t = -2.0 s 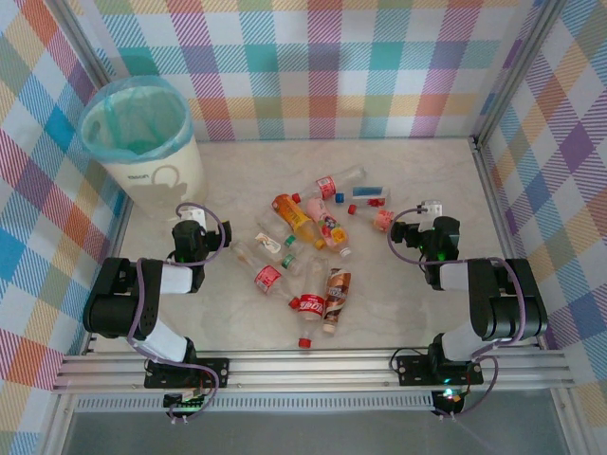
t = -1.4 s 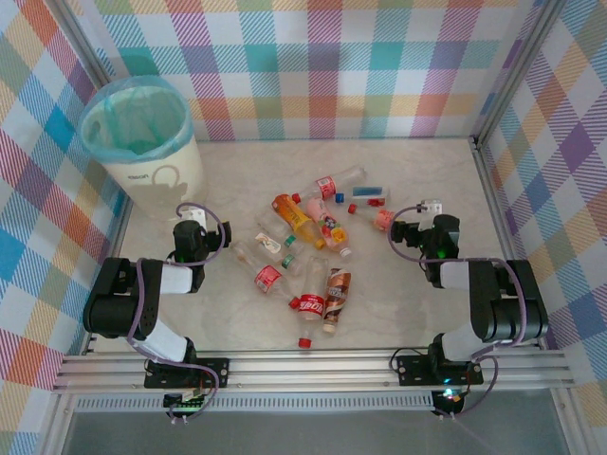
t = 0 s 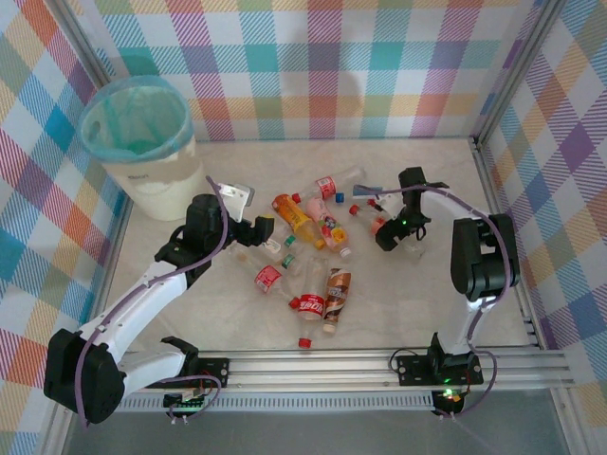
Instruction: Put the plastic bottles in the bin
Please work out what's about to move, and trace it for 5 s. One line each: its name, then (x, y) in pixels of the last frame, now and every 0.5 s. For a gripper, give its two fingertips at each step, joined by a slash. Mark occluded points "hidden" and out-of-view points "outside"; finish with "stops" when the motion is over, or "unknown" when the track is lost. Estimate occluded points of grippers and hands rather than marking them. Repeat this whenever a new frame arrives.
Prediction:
clear bottle with red cap and faded red label: (388, 231) (389, 231) (389, 231) (390, 229) (390, 223) (363, 208) (332, 199) (314, 201) (305, 204) (295, 193) (233, 146)
robot's left gripper: (245, 203)/(271, 217) (246, 204)/(272, 217) (246, 200)/(273, 215) (245, 200)/(272, 214) (246, 191)/(273, 204) (250, 181)/(275, 190) (264, 165)/(283, 168) (280, 168)/(292, 168) (284, 168)/(287, 168) (276, 163)/(280, 163) (204, 115)/(211, 114)
robot's right gripper: (385, 242)/(406, 224) (388, 244)/(401, 232) (388, 244)/(400, 232) (388, 246)/(398, 236) (387, 237)/(397, 229) (364, 221)/(375, 213) (323, 210)/(331, 201) (304, 221)/(309, 212) (300, 224)/(305, 214) (296, 228)/(306, 207) (304, 202)/(323, 174)

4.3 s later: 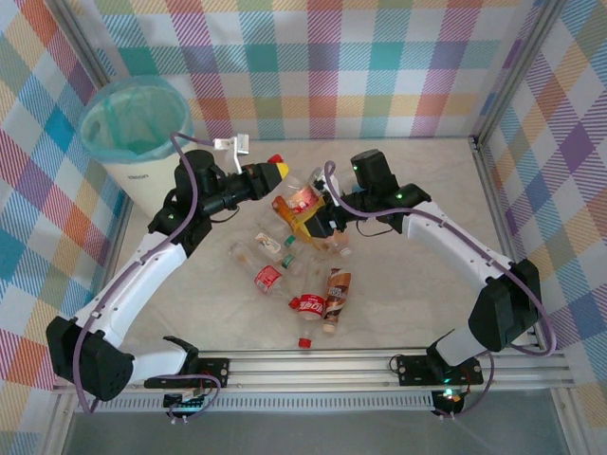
clear bottle with red cap and faded red label: (304, 203) (281, 178) (162, 97) (143, 108) (149, 123) (152, 135) (154, 140) stops
robot's left gripper: (282, 167)/(285, 167) (250, 146)/(255, 146) (114, 70)/(124, 67) (82, 70)/(92, 66) (128, 98)/(136, 95) (129, 99)/(147, 93) (130, 99)/(151, 91) (156, 135)/(182, 132) (166, 167)/(192, 166) stops
robot's right gripper: (299, 224)/(305, 212) (299, 215)/(316, 189) (296, 202)/(315, 175) (282, 212)/(299, 183) (289, 225)/(307, 197) (292, 227)/(310, 199) (297, 231)/(315, 213) (299, 280)/(320, 272) (301, 291)/(325, 286) (297, 290)/(323, 284) (296, 289)/(322, 283)

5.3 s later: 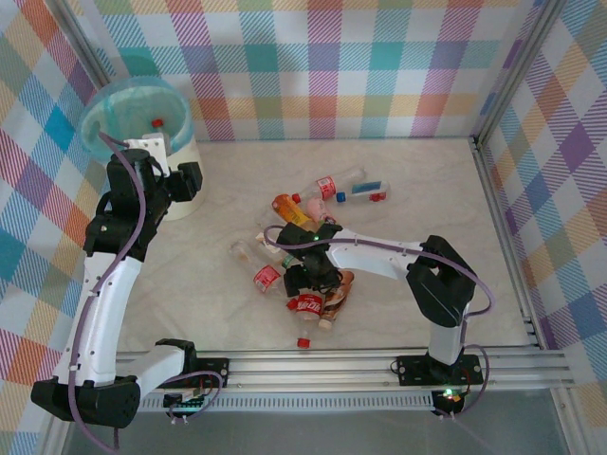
clear Coca-Cola bottle with red cap: (310, 299) (314, 298) (313, 288) (307, 270) (301, 264) (299, 263) (296, 260) (282, 225) (227, 158) (137, 96) (139, 123)
brown coffee bottle: (337, 298) (353, 309) (368, 328) (375, 344) stops
robot's left gripper: (166, 167)/(192, 166) (167, 167)/(193, 166) (182, 169)/(206, 168) (231, 190)/(250, 196) (245, 198)/(262, 202) (266, 207)/(281, 210) (285, 218)/(298, 222) (289, 213)/(298, 216) (200, 105)/(220, 106) (96, 64)/(118, 58) (109, 94)/(135, 87)
robot's right gripper: (295, 289)/(322, 283) (300, 293)/(324, 286) (299, 281)/(316, 275) (291, 257)/(307, 251) (286, 254)/(300, 247) (281, 252)/(295, 245) (279, 246)/(292, 237) (275, 243)/(294, 230) (287, 225)/(317, 208) (298, 231)/(330, 215) (327, 258)/(360, 246)

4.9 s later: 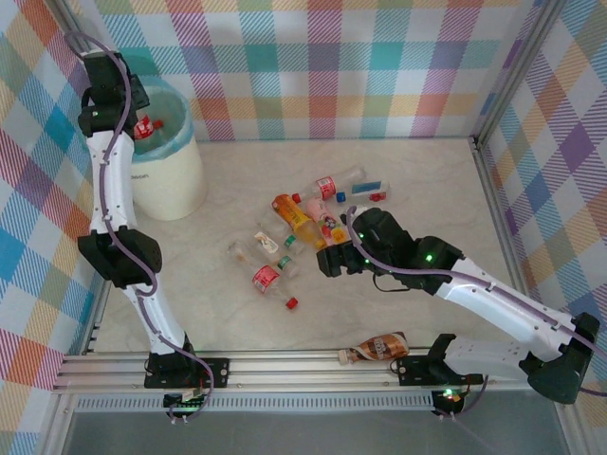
clear Coca-Cola bottle with red cap: (139, 123) hidden hidden hidden (141, 146) stops
brown coffee bottle: (376, 348) (376, 348) (375, 348) (374, 348) (373, 348) (372, 349) (372, 349) (372, 348) (371, 345) (369, 338) (348, 281)
robot's left gripper: (109, 91)/(130, 85) (108, 87)/(137, 79) (174, 75)/(207, 76) (306, 238)/(323, 260) (361, 298)/(374, 324) (377, 316)/(387, 343) (382, 323)/(391, 349) (388, 329)/(398, 353) (388, 332)/(400, 350) (386, 324)/(395, 338) (369, 263)/(379, 277)
robot's right gripper: (322, 253)/(355, 241) (333, 257)/(367, 246) (358, 249)/(392, 243) (399, 247)/(433, 254) (400, 242)/(432, 250) (409, 239)/(441, 247) (414, 236)/(447, 245) (421, 232)/(454, 241) (422, 230)/(456, 239) (423, 229)/(456, 238) (417, 194)/(444, 203)

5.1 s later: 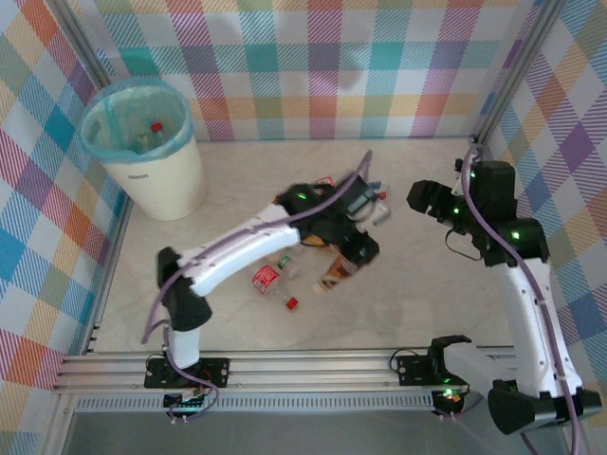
brown coffee bottle: (342, 267) (267, 123) (160, 79) (162, 101) (163, 118) hidden hidden hidden hidden hidden hidden
robot's left gripper: (357, 240)/(369, 253) (255, 97)/(275, 104) (142, 55)/(163, 52) (124, 76)/(140, 72) (146, 100)/(170, 94) (133, 83)/(160, 76) (170, 102)/(200, 100) (228, 174)/(254, 179) (226, 185)/(252, 189) (226, 187)/(252, 190) (225, 180)/(251, 183)
robot's right gripper: (415, 189)/(442, 199) (349, 164)/(375, 167) (271, 164)/(295, 160) (245, 182)/(266, 174) (252, 203)/(274, 194) (258, 199)/(280, 189) (306, 207)/(330, 198) (323, 230)/(347, 221) (326, 235)/(349, 228) (328, 237)/(347, 231) (335, 238)/(353, 234)

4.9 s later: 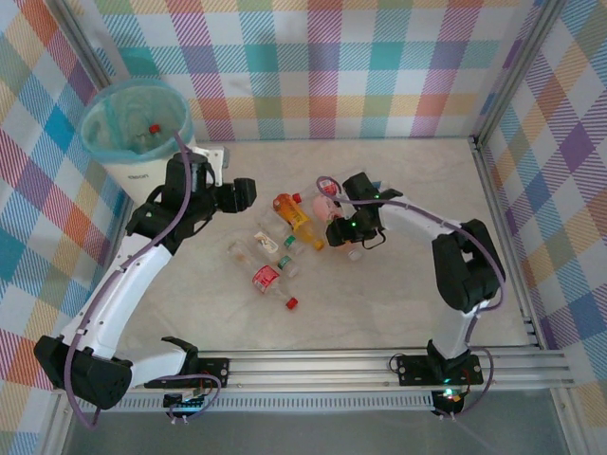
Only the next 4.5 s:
pink fruit-label bottle with white cap: (336, 226) (339, 220) (327, 206) (309, 199) (300, 196) (252, 148) (161, 109) (139, 123) (144, 134) (141, 143)
robot's left gripper: (225, 182)/(251, 185) (228, 171)/(256, 172) (254, 168)/(281, 165) (279, 172)/(301, 169) (290, 177)/(305, 175) (227, 119)/(250, 118) (97, 66)/(126, 57) (104, 105)/(127, 97) (127, 125)/(158, 118) (117, 104)/(144, 96)
robot's right gripper: (334, 238)/(351, 234) (340, 235)/(358, 231) (325, 222)/(341, 219) (305, 220)/(317, 214) (302, 222)/(313, 215) (296, 196)/(315, 185) (245, 189)/(262, 177) (233, 210)/(250, 196) (234, 217)/(250, 204) (233, 219)/(249, 207)

